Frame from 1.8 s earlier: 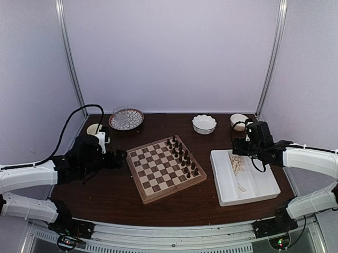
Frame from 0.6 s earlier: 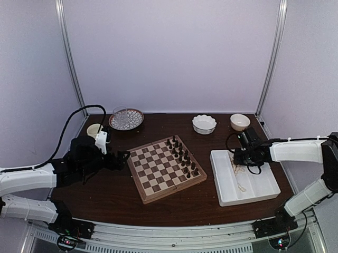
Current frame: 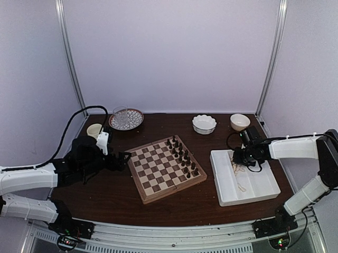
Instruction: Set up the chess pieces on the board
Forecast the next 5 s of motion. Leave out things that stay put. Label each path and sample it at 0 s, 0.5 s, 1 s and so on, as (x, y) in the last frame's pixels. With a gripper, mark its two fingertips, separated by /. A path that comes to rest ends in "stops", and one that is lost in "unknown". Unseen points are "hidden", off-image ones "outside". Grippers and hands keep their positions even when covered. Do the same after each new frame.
robot's right gripper: (235, 159)/(238, 160) (233, 159)/(238, 160) (234, 160)/(240, 162) (233, 160)/(235, 161) (238, 152)/(241, 153) (226, 148)/(228, 148) (201, 161)/(203, 160) (170, 173)/(172, 171) (150, 177)/(152, 176) (147, 186)/(149, 184) (144, 189)/(153, 179)

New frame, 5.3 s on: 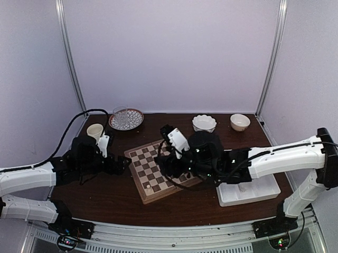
robot's left gripper: (115, 156)/(131, 161) (134, 171)/(146, 182) (141, 174)/(152, 187) (143, 179)/(152, 188) (145, 181)/(151, 188) (147, 183)/(150, 187) (148, 182)/(150, 185) (146, 180)/(153, 188) (147, 182)/(152, 188) (148, 184)/(150, 186) (142, 165)/(144, 167)
robot's right gripper: (155, 158)/(167, 148) (214, 144)/(227, 141) stops

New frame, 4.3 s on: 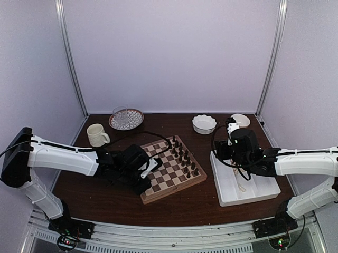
robot's left gripper: (148, 184)/(150, 187) (146, 181)/(148, 183) (135, 152)/(137, 153) (135, 150)/(137, 151) (134, 152)/(136, 153) (133, 150)/(135, 151) (133, 150)/(135, 150) (133, 150)/(135, 150) (131, 150)/(135, 151) (129, 149)/(137, 152) (131, 146)/(141, 150)

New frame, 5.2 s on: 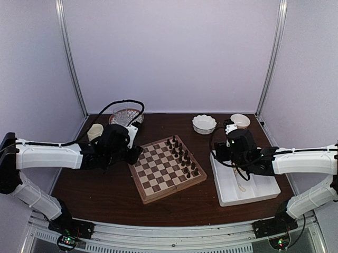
robot's left gripper: (133, 144)/(142, 150) (139, 145)/(149, 152) (138, 141)/(149, 149) (140, 144)/(150, 152) stops
robot's right gripper: (215, 145)/(228, 143) (227, 143)/(238, 142) (239, 164)/(247, 164) (237, 167)/(244, 167) (232, 165)/(239, 166) (232, 164)/(238, 165) (233, 164)/(237, 165) (234, 163)/(239, 164) (234, 166)/(237, 166) (238, 162)/(239, 163) (243, 156)/(244, 156)

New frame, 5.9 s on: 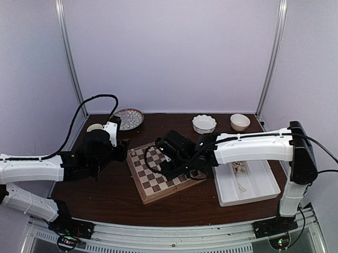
robot's left gripper: (117, 138)/(129, 141) (111, 137)/(123, 139) (112, 137)/(125, 140) (126, 145)/(139, 150) (146, 165)/(156, 173) (150, 170)/(159, 178) (151, 171)/(160, 179) (152, 173)/(158, 179) (153, 174)/(156, 176) (140, 163)/(144, 165) (144, 165)/(152, 170)
robot's right gripper: (167, 169)/(168, 168) (153, 174)/(154, 173) (151, 174)/(158, 170) (201, 142)/(210, 139) (226, 141)/(234, 139) stops

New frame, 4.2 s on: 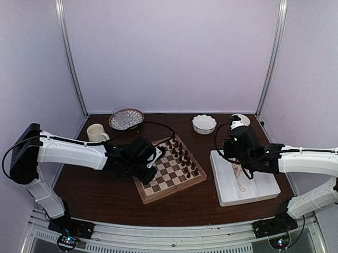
robot's left gripper: (151, 171)/(154, 174) (139, 164)/(146, 168) (149, 169)/(156, 175) (151, 173)/(157, 178) (152, 174)/(155, 177) (145, 169)/(148, 170) (131, 158)/(133, 159) (134, 155)/(137, 156) (134, 155)/(136, 156) (131, 156)/(137, 158) (126, 153)/(134, 156)

